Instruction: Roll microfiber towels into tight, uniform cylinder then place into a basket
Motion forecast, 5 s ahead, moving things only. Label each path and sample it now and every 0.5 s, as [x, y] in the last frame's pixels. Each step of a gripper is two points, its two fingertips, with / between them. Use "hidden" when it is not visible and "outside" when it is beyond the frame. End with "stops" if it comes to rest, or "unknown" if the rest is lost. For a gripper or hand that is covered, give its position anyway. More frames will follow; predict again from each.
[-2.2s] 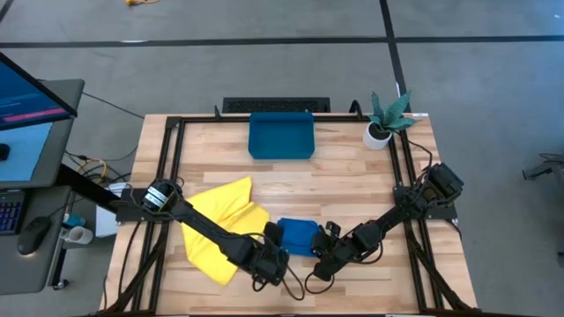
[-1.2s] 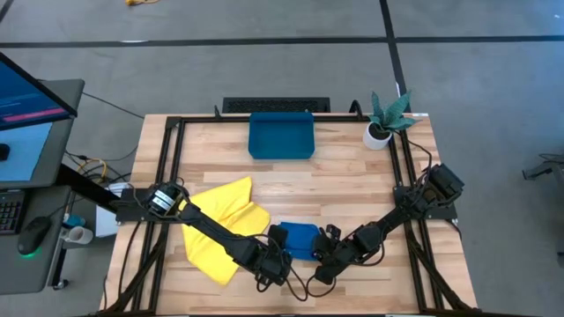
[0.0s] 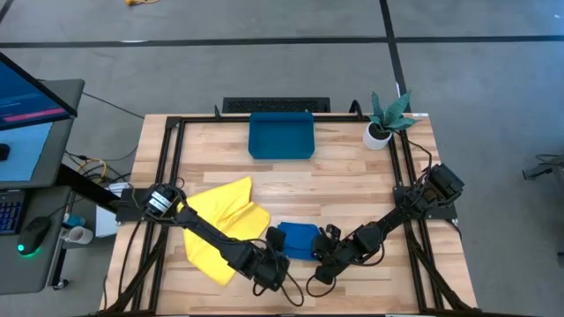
blue microfiber towel: [299, 241] [300, 246] stops
robot's left gripper: [284, 248]/[281, 259] [284, 254]/[283, 257] [285, 259]/[284, 260] [286, 260]/[286, 261] [286, 264]/[286, 265] [286, 262]/[286, 263] stops
robot's right gripper: [314, 257]/[314, 256] [314, 258]/[315, 257] [316, 277]/[316, 276] [320, 280]/[321, 275] [327, 277]/[326, 270] [323, 277]/[322, 271] [321, 281]/[317, 268] [318, 273]/[314, 262] [316, 263]/[315, 256] [316, 262]/[316, 260] [315, 270]/[315, 268]

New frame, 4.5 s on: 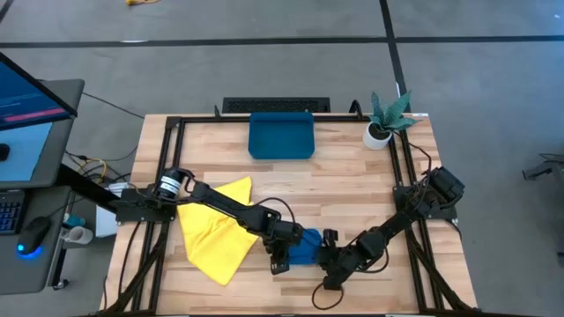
blue microfiber towel: [300, 247] [301, 249] [301, 251] [300, 251] [300, 251] [300, 252] [300, 252] [300, 252] [301, 252] [301, 255] [301, 262]
robot's right gripper: [316, 262]/[316, 260] [315, 270]/[315, 268] stops

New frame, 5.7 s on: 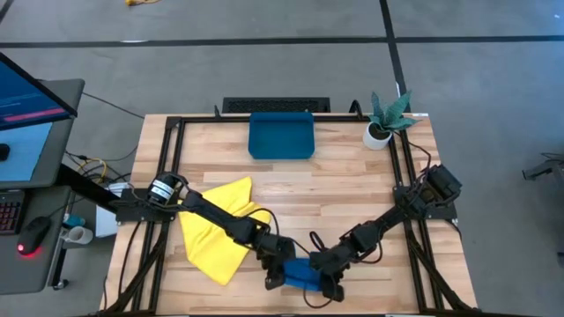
blue microfiber towel: [301, 273] [299, 269] [296, 271] [300, 265] [299, 260] [297, 257] [294, 254] [293, 253] [291, 251] stops
robot's left gripper: [280, 281]/[280, 282] [279, 281]/[279, 282] [276, 281]/[276, 281] [281, 275]/[281, 276] [283, 273]/[283, 274] [282, 274]/[282, 274] [282, 273]/[282, 274] [283, 272]/[283, 273] [283, 270]/[284, 275] [279, 265]/[280, 270] [285, 270]/[284, 277]
robot's right gripper: [323, 295]/[323, 294] [319, 286]/[319, 283] [322, 293]/[322, 283] [323, 304]/[318, 294] [316, 282]/[314, 274] [313, 277]/[312, 270] [310, 264]/[310, 257] [309, 260]/[309, 252] [307, 255]/[308, 248] stops

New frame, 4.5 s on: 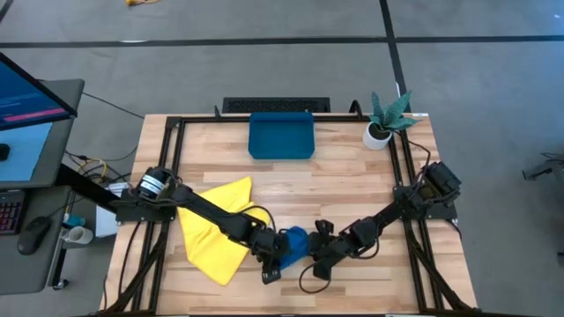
blue microfiber towel: [290, 248] [290, 247] [290, 245] [290, 242] [291, 239] [292, 238] [293, 237] [293, 237] [293, 237] [293, 235] [290, 233]
robot's left gripper: [279, 265]/[280, 270] [285, 270]/[284, 277] [291, 266]/[290, 272] [287, 254]/[287, 260] [280, 245]/[281, 251] stops
robot's right gripper: [307, 253]/[308, 247] [307, 253]/[308, 247] [307, 253]/[308, 246] [307, 254]/[308, 247] [306, 259]/[307, 252] [306, 266]/[306, 254] [316, 262]/[315, 249] [316, 267]/[312, 255] [307, 256]/[305, 247] [306, 245]/[306, 236] [305, 241]/[305, 239]

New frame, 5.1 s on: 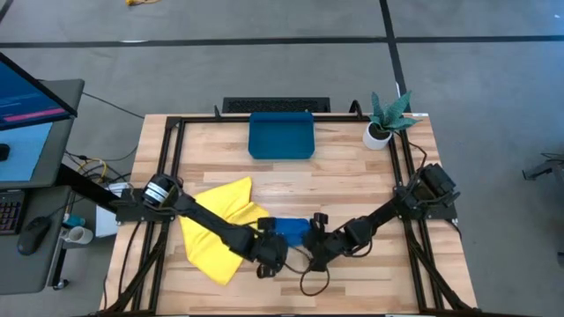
blue microfiber towel: [290, 232] [288, 234] [287, 238] [287, 239] [288, 244] [293, 259] [298, 272] [297, 268] stops
robot's left gripper: [276, 245]/[276, 251] [277, 248]/[275, 253] [278, 249]/[276, 258] [276, 243]/[273, 254] [271, 245]/[271, 250] [270, 275]/[270, 277] [269, 278]/[269, 278] [281, 285]/[281, 285] [287, 276]/[287, 276] [290, 279]/[290, 279] [289, 269]/[289, 269]
robot's right gripper: [305, 242]/[305, 240] [303, 249]/[303, 247] [302, 251]/[302, 249] [302, 252]/[302, 249] [304, 261]/[304, 259] [312, 282]/[313, 280] [312, 282]/[313, 280] [309, 277]/[309, 275] stops

